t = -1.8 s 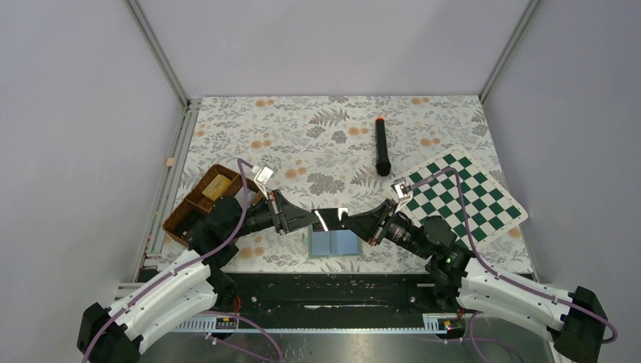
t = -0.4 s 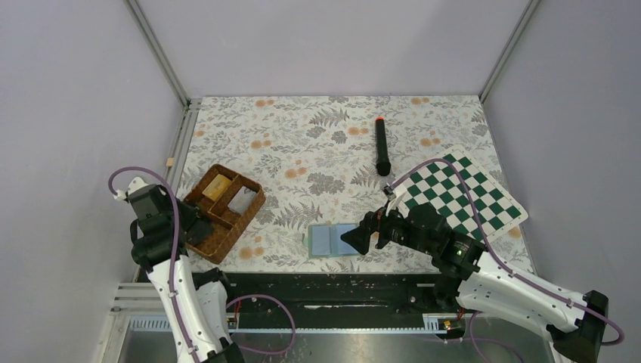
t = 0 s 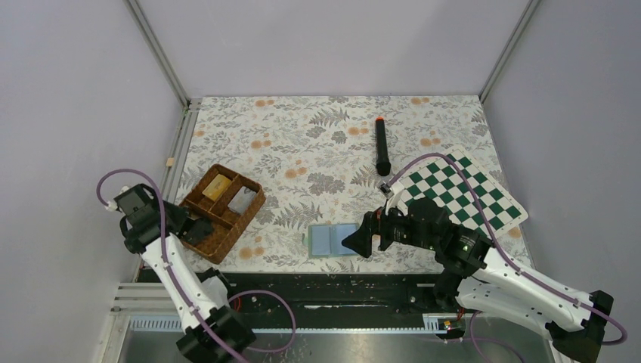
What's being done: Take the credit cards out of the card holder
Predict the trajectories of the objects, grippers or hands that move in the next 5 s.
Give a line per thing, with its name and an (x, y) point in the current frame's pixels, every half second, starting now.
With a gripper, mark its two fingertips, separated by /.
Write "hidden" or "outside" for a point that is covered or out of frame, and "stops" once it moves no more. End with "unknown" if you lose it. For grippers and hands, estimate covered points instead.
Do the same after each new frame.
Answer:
robot's left gripper: (185, 214)/(185, 213) (182, 214)/(182, 214) (184, 214)/(184, 214) (186, 215)/(187, 214) (184, 217)/(187, 210) (181, 214)/(185, 207) (184, 217)/(186, 211) (186, 217)/(186, 216) (183, 220)/(187, 213) (180, 222)/(187, 208) (176, 212)/(183, 199)
robot's right gripper: (343, 241)/(359, 228) (338, 241)/(356, 228) (336, 234)/(355, 220) (335, 224)/(355, 210) (337, 222)/(357, 208) (337, 221)/(357, 208) (336, 221)/(356, 209) (334, 221)/(354, 210) stops

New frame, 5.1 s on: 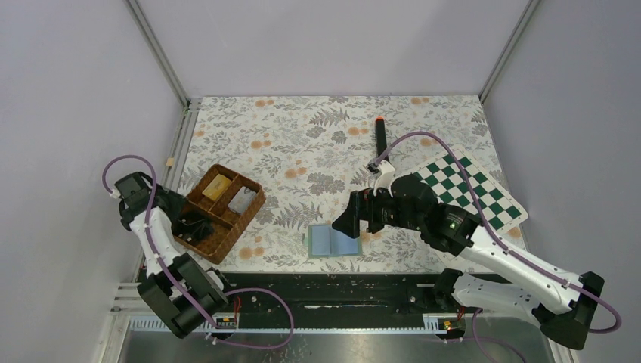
robot's left gripper: (180, 212)/(185, 202) (178, 226)/(184, 215) (177, 224)/(182, 215) (180, 225)/(183, 219) (181, 224)/(182, 223) (180, 225)/(182, 222) (180, 226)/(182, 220) (181, 225)/(183, 223) (182, 223)/(182, 223) (181, 225)/(181, 225) (179, 229)/(181, 226)

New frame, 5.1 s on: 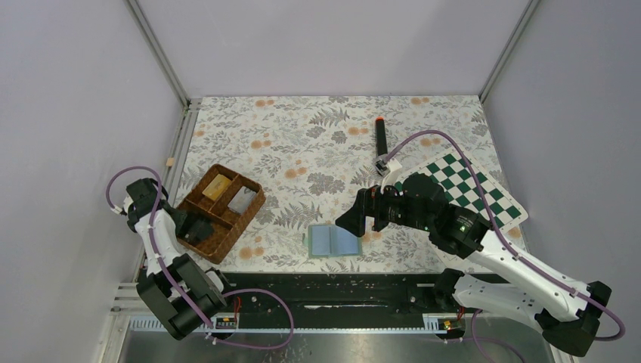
robot's left gripper: (178, 230)/(181, 225) (188, 205)/(193, 197) (274, 207)/(281, 204) (312, 227)/(317, 225) (300, 238)/(304, 237) (300, 239)/(303, 238) (303, 244)/(303, 244) stops
robot's right gripper: (336, 221)/(356, 210) (333, 225)/(355, 217) (338, 239)/(348, 239) (334, 233)/(348, 233) (324, 228)/(345, 225) (319, 242)/(344, 234) (316, 246)/(342, 237) (315, 244)/(340, 235) (318, 241)/(341, 232) (330, 233)/(353, 225) (348, 232)/(373, 225)

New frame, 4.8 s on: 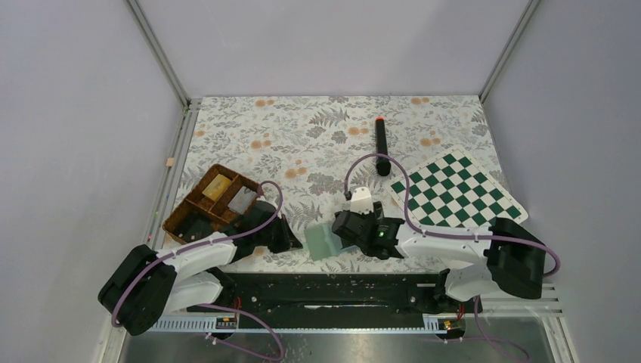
robot's left gripper: (300, 245)/(300, 245) (298, 243)/(298, 243) (295, 243)/(298, 242) (298, 223)/(303, 221) (324, 235)/(330, 233) (322, 234)/(328, 232) (327, 235)/(332, 234) stops
robot's right gripper: (348, 230)/(372, 224) (336, 235)/(357, 229) (308, 250)/(325, 245) (320, 234)/(336, 230) (345, 225)/(358, 224) (347, 232)/(354, 231) (350, 234)/(353, 234) stops

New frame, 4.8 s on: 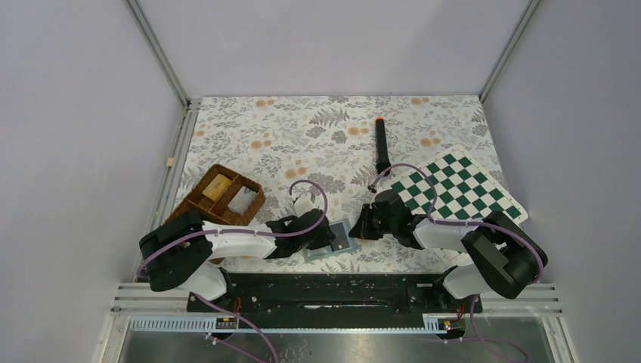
second black credit card: (339, 237) (338, 239) (340, 241) (340, 241) (339, 242) (338, 241) (339, 242) (338, 241) (333, 242) (325, 242) (314, 244)
robot's left gripper: (327, 238)/(333, 236) (328, 240)/(333, 238) (329, 241)/(334, 239) (324, 238)/(330, 237) (328, 241)/(334, 239) (329, 240)/(335, 239) (331, 241)/(333, 240) (334, 240)/(334, 240) (328, 243)/(328, 243) (319, 241)/(319, 241) (309, 243)/(309, 243)

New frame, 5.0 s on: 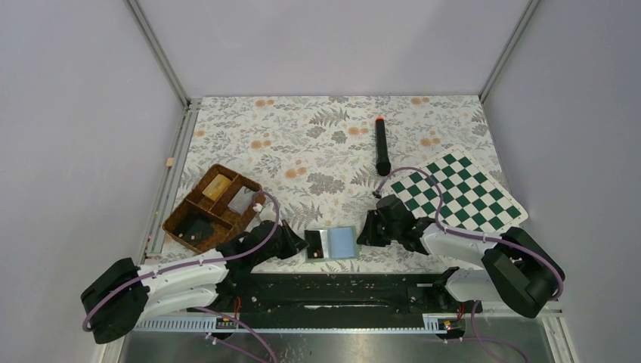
second black credit card: (314, 244) (307, 241) (307, 235) (318, 236) (326, 236) (329, 234) (328, 232) (330, 228) stops
robot's left gripper: (307, 243)/(307, 243) (301, 240)/(301, 240) (302, 234)/(302, 234) (316, 234)/(316, 234) (321, 238)/(321, 237) (323, 231)/(323, 231) (321, 231)/(321, 231) (321, 230)/(321, 229) (304, 221)/(311, 218) (305, 222)/(314, 222) (309, 224)/(318, 220)
robot's right gripper: (358, 241)/(359, 241) (354, 233)/(370, 233) (352, 222)/(370, 220) (336, 222)/(349, 214) (335, 227)/(346, 210) (337, 248)/(343, 226) (332, 249)/(336, 230) (332, 236)/(332, 236) (341, 218)/(341, 218) (341, 225)/(341, 225) (345, 229)/(345, 229)

